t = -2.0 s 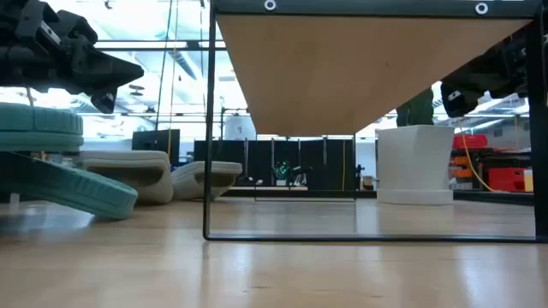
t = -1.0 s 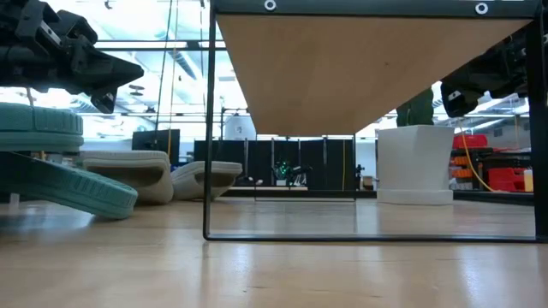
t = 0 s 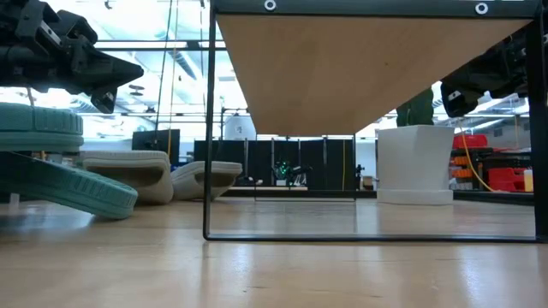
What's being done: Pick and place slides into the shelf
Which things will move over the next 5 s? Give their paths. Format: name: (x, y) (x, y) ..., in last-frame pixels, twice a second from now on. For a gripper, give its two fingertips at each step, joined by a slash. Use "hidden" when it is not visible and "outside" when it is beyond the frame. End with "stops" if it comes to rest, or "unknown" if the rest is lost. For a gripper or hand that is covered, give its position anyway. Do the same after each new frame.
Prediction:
robot's right gripper: (433, 62)/(432, 64) (433, 62)/(432, 64) (433, 62)/(432, 64) (433, 62)/(432, 64) (433, 62)/(432, 64) (433, 62)/(432, 64) (433, 62)/(432, 64) (424, 69)/(423, 71) (419, 73)/(418, 75) (418, 73)/(418, 76) (413, 21)/(413, 24)

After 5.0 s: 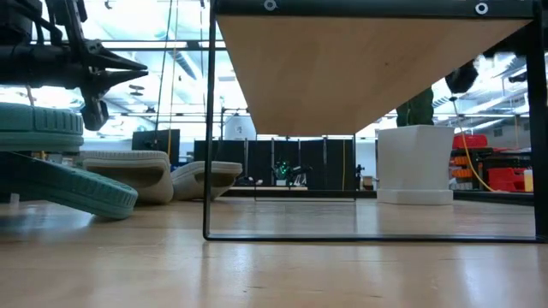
robot's left gripper: (146, 73)/(146, 69) (149, 71)/(148, 58) (159, 23)/(158, 12) outside (171, 27)/(166, 15) (128, 30)/(123, 1) (59, 48)/outside (37, 116)/(23, 79) (51, 103)/(44, 61) (54, 123)/(51, 69) outside
robot's right gripper: (413, 21)/(413, 24) outside outside outside outside outside outside outside stops

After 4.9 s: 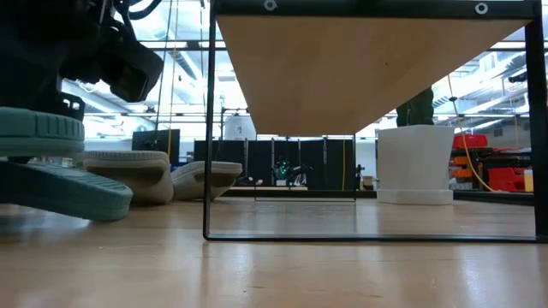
teal slide sandal: (31, 134) (33, 127) (36, 107) (32, 38) hidden hidden hidden hidden hidden hidden hidden
teal slide sandal: (55, 189) (53, 185) (48, 166) (45, 154) stops
robot's left gripper: (2, 161)/outside outside outside outside outside outside outside outside outside outside outside

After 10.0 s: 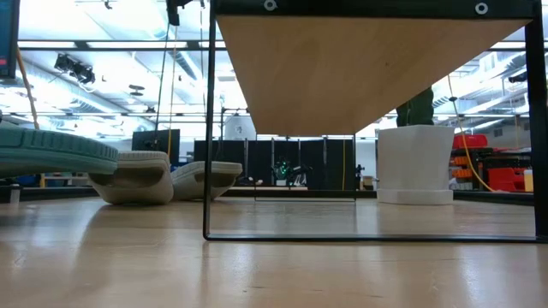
robot's left gripper: outside outside outside outside outside outside outside outside outside outside (168, 48)/(169, 25)

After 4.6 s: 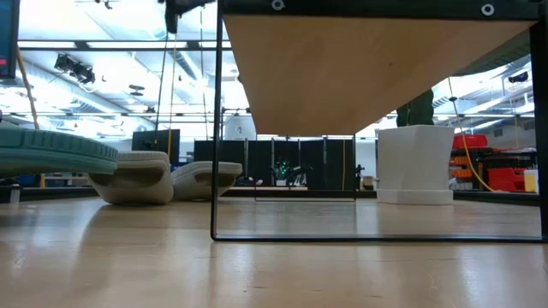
teal slide sandal: (45, 151) (45, 151) (45, 151) (45, 151) (45, 151) (45, 151) (42, 166) (37, 131) hidden hidden hidden
robot's left gripper: (215, 0)/outside (154, 52)/(155, 28) (101, 72)/(98, 41) (47, 153)/(39, 122) (43, 169)/(32, 135) (75, 166)/(69, 130) (37, 186)/(25, 146) (5, 149)/outside outside outside outside

